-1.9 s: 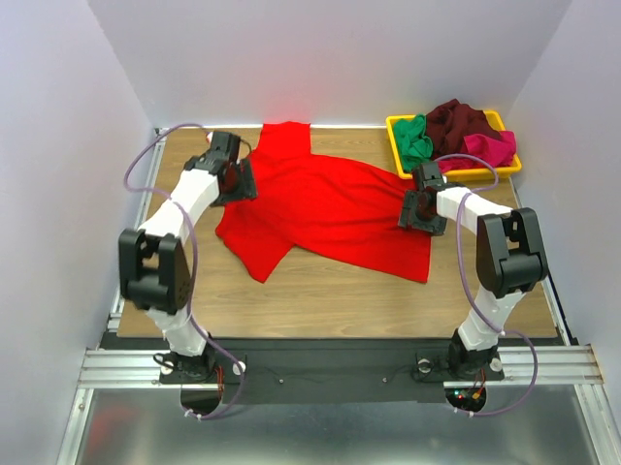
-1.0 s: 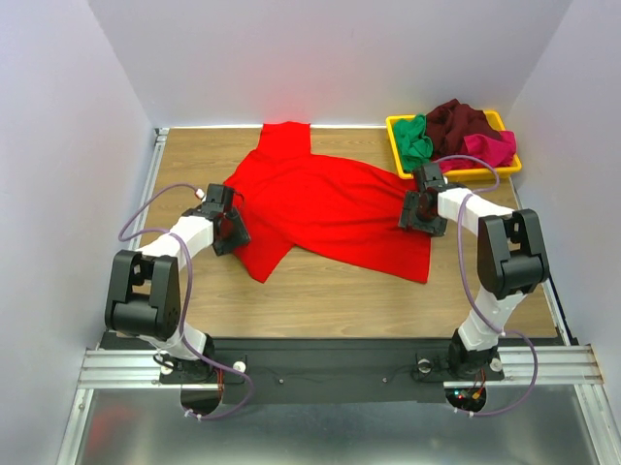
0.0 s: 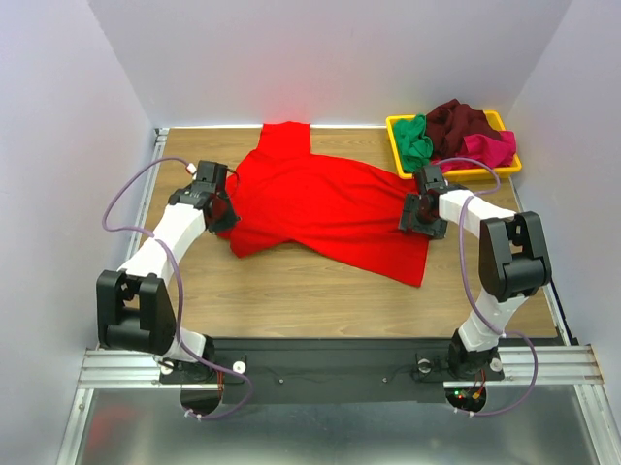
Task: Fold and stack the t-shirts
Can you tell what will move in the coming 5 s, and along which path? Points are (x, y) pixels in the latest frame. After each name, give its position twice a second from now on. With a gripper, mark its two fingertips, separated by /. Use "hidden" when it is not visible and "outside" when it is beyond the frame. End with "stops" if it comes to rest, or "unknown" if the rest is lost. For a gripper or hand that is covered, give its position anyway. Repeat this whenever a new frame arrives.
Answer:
robot's left gripper: (230, 227)/(230, 227) (242, 207)/(264, 202) (214, 225)/(235, 218) (223, 225)/(240, 220) (233, 225)/(233, 225) (226, 228)/(226, 228) (229, 226)/(229, 226) (227, 216)/(243, 209) (231, 256)/(246, 248) (229, 251)/(244, 243) (243, 246)/(243, 246)
robot's right gripper: (408, 232)/(431, 237) (408, 233)/(431, 238) (408, 234)/(432, 239) (409, 237)/(432, 242) (410, 239)/(433, 244) (410, 240)/(434, 245) (410, 241)/(434, 246) (411, 242)/(435, 247) (412, 248)/(436, 253) (416, 256)/(440, 262) (415, 274)/(440, 281)

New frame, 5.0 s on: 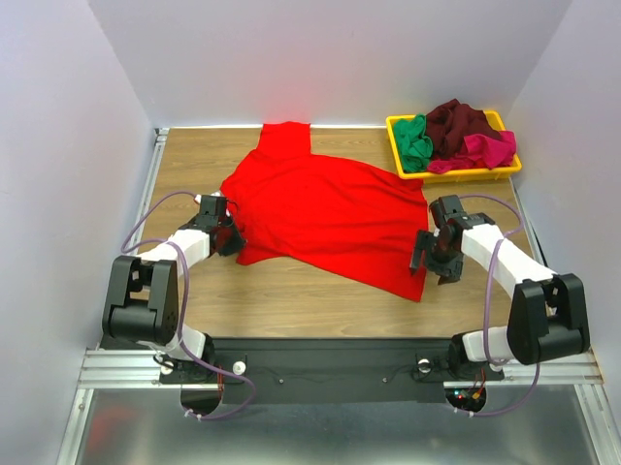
red t-shirt: (322, 211) (323, 211) (323, 212) (322, 215) (321, 223) (320, 229) (319, 230) (319, 221) (318, 217) (317, 213) (317, 211)
robot's left gripper: (243, 246)/(243, 246) (242, 245)/(242, 245) (242, 253)/(242, 253) (241, 258)/(241, 258) (235, 268)/(235, 268) (226, 275)/(226, 275) (222, 275)/(222, 275) (229, 226)/(229, 226) (245, 209)/(245, 209) (252, 189)/(252, 189) (256, 186)/(256, 186)
robot's right gripper: (415, 274)/(440, 281) (410, 285)/(434, 292) (407, 296)/(426, 301) (417, 303)/(417, 303) (421, 304)/(421, 304) (424, 318)/(424, 318) (421, 313)/(421, 313) (418, 299)/(418, 299) (420, 267)/(420, 267) (421, 255)/(421, 255) (421, 243)/(421, 243)

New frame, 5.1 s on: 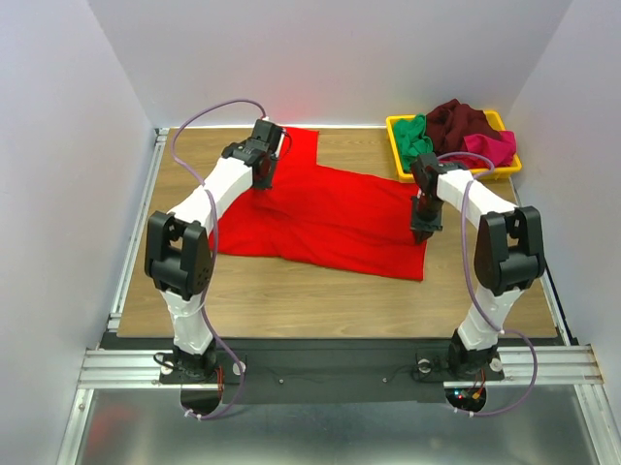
red t-shirt: (317, 211) (318, 209) (318, 209) (318, 209) (318, 209) (317, 213) (319, 221) (320, 227) stops
robot's left gripper: (256, 185)/(256, 185) (255, 176)/(256, 176) (242, 175)/(271, 179) (250, 223)/(277, 218) (246, 233)/(272, 226) (239, 233)/(264, 226) (229, 252)/(255, 242) (235, 208)/(260, 198) (248, 210)/(263, 205) (252, 217)/(267, 213) (261, 216)/(261, 216)
robot's right gripper: (421, 242)/(421, 242) (424, 238)/(424, 238) (413, 221)/(437, 225) (408, 244)/(432, 249) (414, 267)/(427, 270) (417, 277)/(417, 277) (417, 288)/(417, 288) (406, 263)/(425, 268) (406, 253)/(425, 259) stops

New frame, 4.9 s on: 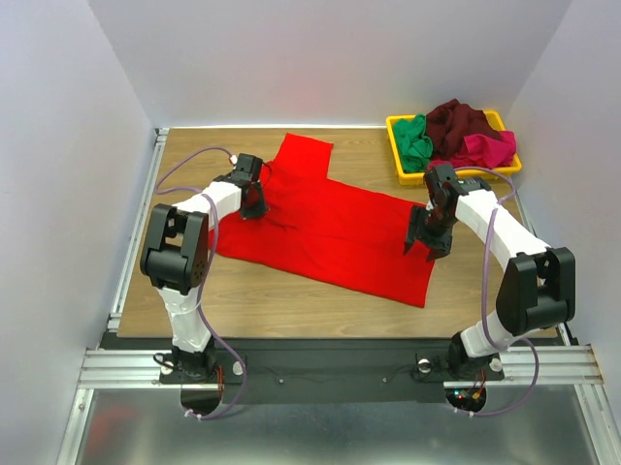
red t-shirt: (320, 228) (321, 228) (322, 228) (322, 228) (322, 228) (322, 228) (324, 226) (325, 225) (325, 225) (325, 229) (321, 243)
robot's left gripper: (260, 216)/(260, 216) (283, 194)/(283, 194) (294, 199)/(313, 196) (299, 188)/(320, 184) (295, 196)/(314, 193) (303, 205)/(309, 205) (313, 195)/(313, 195) (310, 197)/(331, 194) (272, 195)/(295, 189) (260, 218)/(281, 209) (250, 236)/(272, 227)
robot's right gripper: (406, 254)/(426, 260) (406, 254)/(426, 260) (406, 258)/(426, 264) (406, 262)/(426, 268) (405, 261)/(425, 267) (405, 263)/(425, 269) (405, 263)/(425, 269) (406, 263)/(426, 269) (400, 250)/(419, 255) (396, 259)/(415, 262) (388, 276)/(407, 278)

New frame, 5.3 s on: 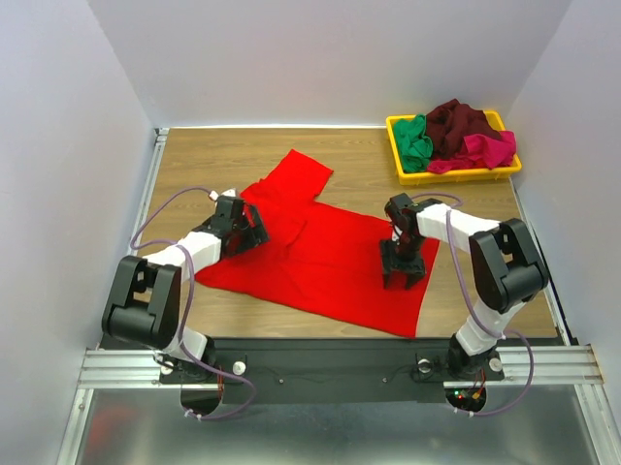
red t-shirt: (316, 254) (309, 259) (305, 262) stops
robot's left gripper: (242, 249)/(265, 239) (228, 258)/(254, 247) (240, 165)/(267, 157) (262, 150)/(286, 144) (271, 150)/(294, 145) (276, 163)/(298, 159) (272, 160)/(292, 155) (271, 162)/(286, 158) (273, 164)/(286, 162) (282, 164)/(282, 164) (269, 162)/(269, 162)
robot's right gripper: (384, 286)/(403, 288) (379, 266)/(401, 267) (421, 223)/(442, 230) (422, 228)/(437, 233) (428, 235)/(431, 236) (426, 236)/(426, 236) (424, 236)/(424, 236) (419, 237)/(419, 237) (417, 237)/(417, 237) (417, 237)/(417, 237) (426, 230)/(426, 230)

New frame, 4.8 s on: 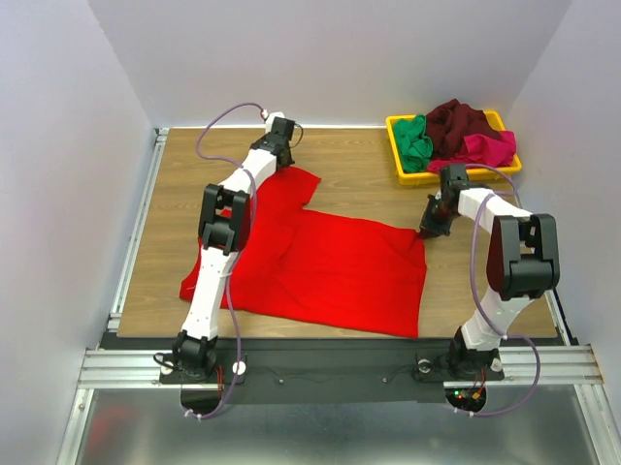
red t-shirt: (305, 262) (305, 263) (304, 264) (301, 270) (301, 276) (301, 280) stops
robot's left gripper: (279, 164)/(279, 164) (265, 154)/(265, 154) (255, 160)/(255, 160) (236, 180)/(236, 180) (215, 207)/(215, 207) (207, 229)/(207, 229) (192, 244)/(208, 234) (212, 236)/(230, 226) (228, 224)/(244, 217) (232, 238)/(244, 234) (234, 244)/(242, 241)
robot's right gripper: (420, 237)/(420, 237) (428, 230)/(428, 230) (428, 245)/(428, 245) (423, 257)/(423, 257) (425, 269)/(425, 269) (425, 279)/(425, 279) (418, 282)/(435, 285) (396, 251)/(412, 253) (345, 241)/(359, 241) (340, 243)/(354, 243) (344, 250)/(358, 250)

